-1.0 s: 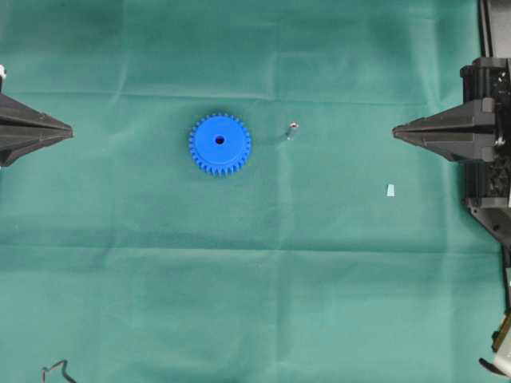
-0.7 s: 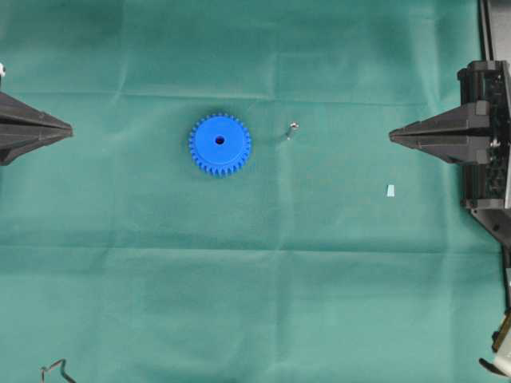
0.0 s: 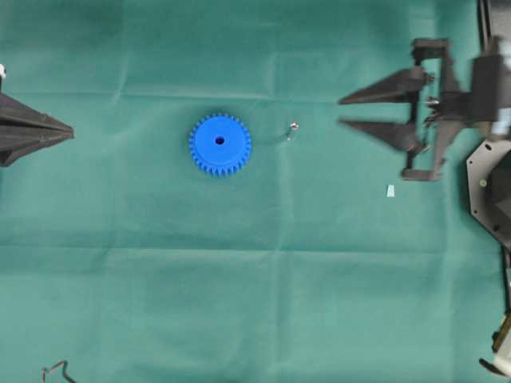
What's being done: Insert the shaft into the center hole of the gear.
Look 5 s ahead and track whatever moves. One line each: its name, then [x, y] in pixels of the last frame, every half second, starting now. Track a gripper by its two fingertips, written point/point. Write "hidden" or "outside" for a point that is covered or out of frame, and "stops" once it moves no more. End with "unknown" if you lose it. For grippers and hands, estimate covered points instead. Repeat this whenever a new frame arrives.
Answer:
small metal shaft: [292, 130] [292, 130] [292, 130] [295, 122] [297, 113] [299, 105] [293, 108] [247, 114] [218, 117] [216, 127] [214, 126]
robot's right gripper: [342, 125]/[345, 94] [292, 140]/[300, 93] [287, 139]/[297, 99] [285, 132]/[292, 106] [287, 124]/[290, 114] [298, 107]/[300, 98] [295, 109]/[297, 100] [235, 118]/[237, 108] [214, 117]/[216, 108] [209, 131]/[210, 122] [206, 131]/[208, 122]

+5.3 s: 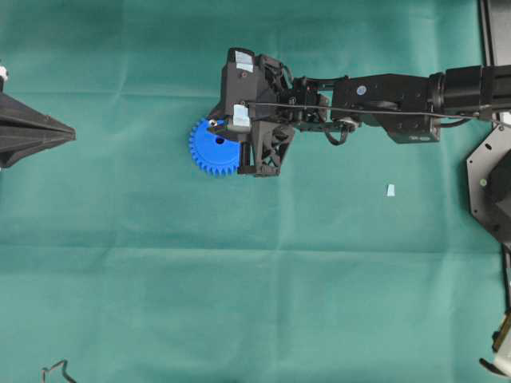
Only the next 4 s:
small metal shaft: [213, 126] [216, 132] [215, 131] [214, 132] [213, 135] [209, 133] [215, 136] [218, 138] [219, 139]
robot's right gripper: [205, 128]/[207, 119] [207, 134]/[209, 125] [207, 135]/[209, 126] [205, 134]/[207, 125] [204, 137]/[206, 128] [205, 140]/[206, 131] [215, 145]/[216, 136] [214, 145]/[216, 136] [206, 147]/[214, 101]

